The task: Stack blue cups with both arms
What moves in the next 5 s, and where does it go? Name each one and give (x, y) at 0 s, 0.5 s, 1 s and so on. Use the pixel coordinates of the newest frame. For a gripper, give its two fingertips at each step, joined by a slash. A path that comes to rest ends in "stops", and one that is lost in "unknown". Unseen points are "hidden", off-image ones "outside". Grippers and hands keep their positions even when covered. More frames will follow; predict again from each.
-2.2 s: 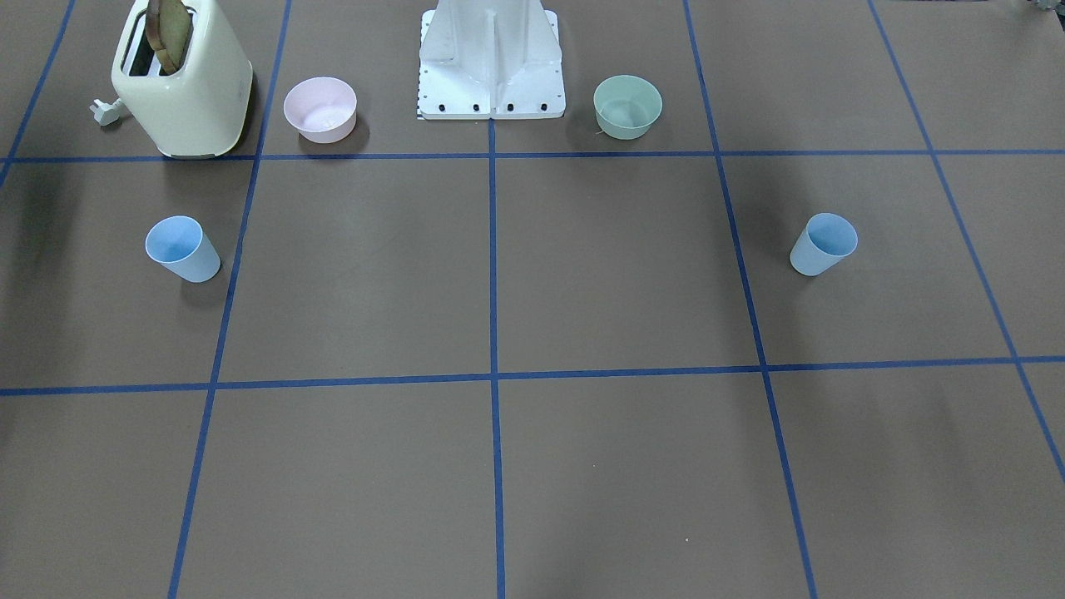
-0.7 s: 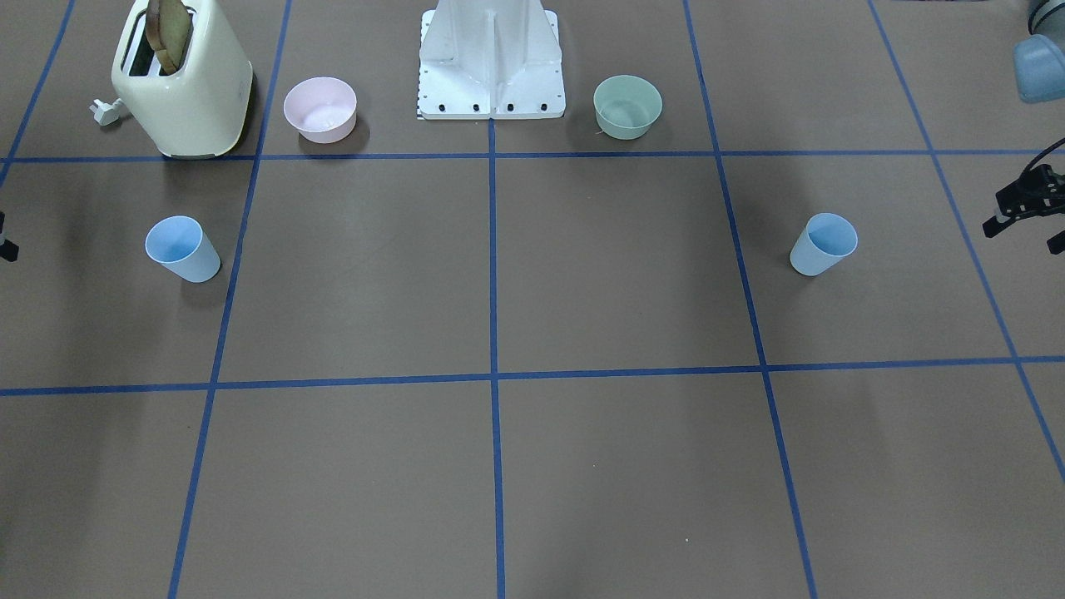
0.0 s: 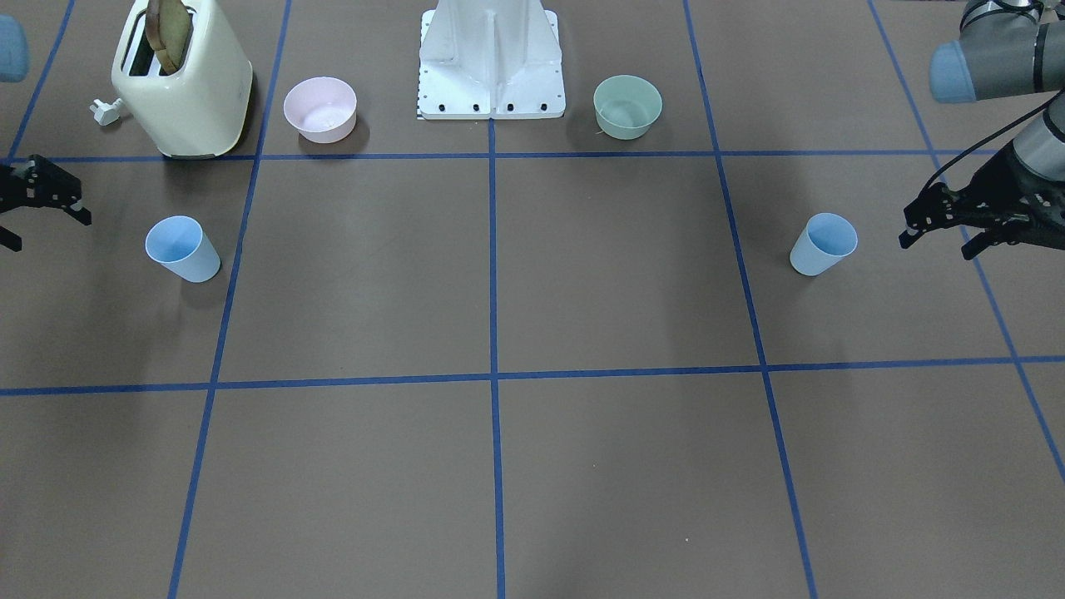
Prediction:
light blue cup: (824, 243) (824, 243) (823, 242) (821, 241) (819, 239) (802, 236) (748, 230) (693, 224) (617, 215) (560, 221) (517, 236)
robot's left gripper: (962, 256)/(904, 245) (928, 253)/(873, 243) (899, 245)/(846, 236) (873, 242)/(830, 233) (851, 240)/(833, 236) (842, 235)/(840, 235) (816, 222)/(815, 222) (730, 219)/(729, 219) (633, 205)/(632, 205) (583, 209)/(582, 209) (542, 226)/(541, 226)
robot's right gripper: (86, 222)/(22, 246) (131, 221)/(70, 244) (139, 220)/(79, 243) (158, 221)/(99, 246) (168, 223)/(109, 248) (173, 225)/(114, 250) (180, 229)/(121, 253) (185, 237)/(133, 258) (177, 244)/(154, 254) (163, 251)/(161, 252) (158, 261)/(157, 262)

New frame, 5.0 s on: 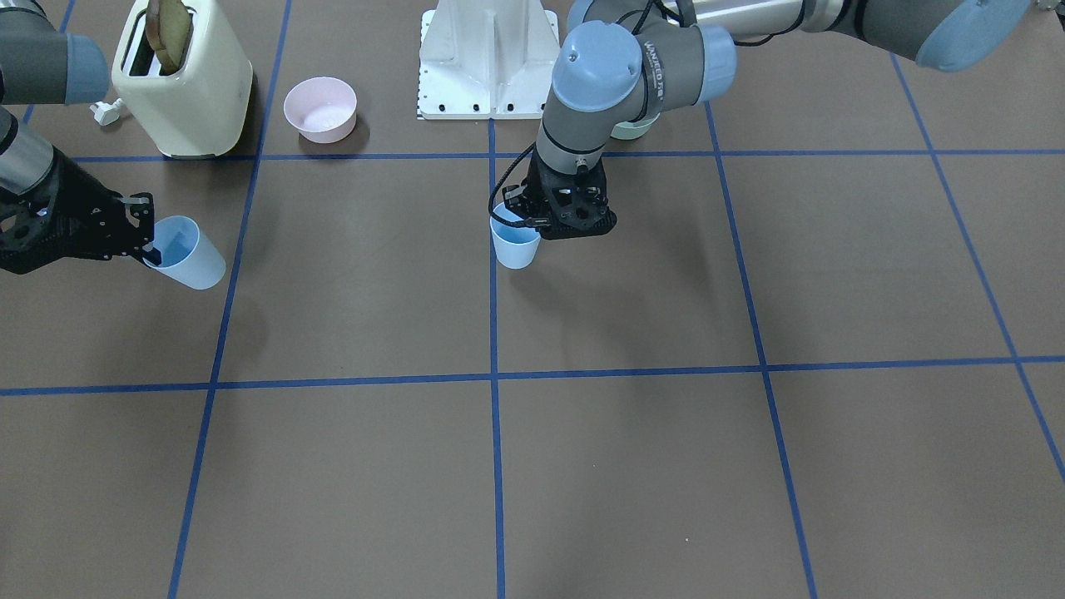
light blue cup: (185, 251) (209, 248) (235, 244) (302, 234) (396, 223) (437, 218) (466, 214) (488, 212) (495, 216) (496, 218) (497, 234)
light blue cup: (516, 236) (506, 244) (496, 251) stops
robot's left gripper: (542, 226)/(540, 226) (521, 240)/(520, 240) (520, 239)/(511, 239) (543, 231)/(492, 230) (614, 233)/(553, 228) (680, 232)/(616, 222) (688, 232)/(624, 221) stops
robot's right gripper: (159, 261)/(157, 262) (175, 262)/(173, 263) (203, 254)/(201, 255) (273, 243)/(271, 244) (367, 232)/(365, 233) (437, 223)/(435, 223) (457, 218)/(455, 218) (462, 217)/(460, 218) (471, 221)/(469, 221) stops

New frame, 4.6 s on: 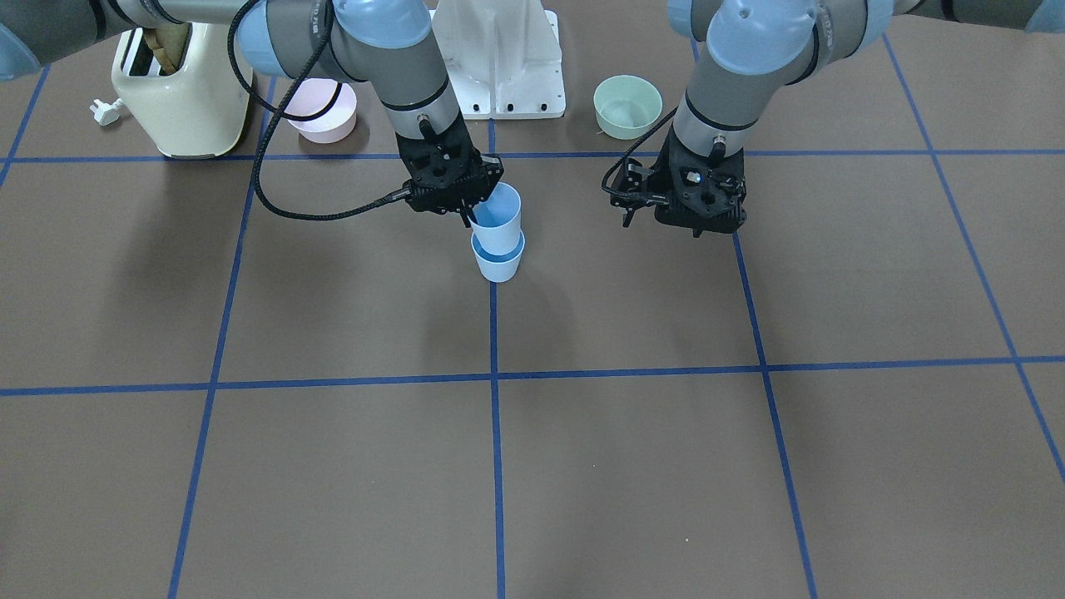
light blue cup: (496, 218) (497, 237) stops
robot's left gripper: (692, 233)/(629, 223) (695, 234)/(631, 224) (702, 236)/(638, 226) (740, 248)/(673, 236) (864, 264)/(793, 245) (1035, 273)/(956, 251) outside/(1045, 245) outside outside outside outside
robot's right gripper: (472, 225)/(470, 225) (479, 221)/(459, 228) (467, 224)/(405, 243) (379, 260)/(305, 275) (294, 286)/(214, 301) (179, 291)/(98, 307) (34, 294)/outside outside outside stops

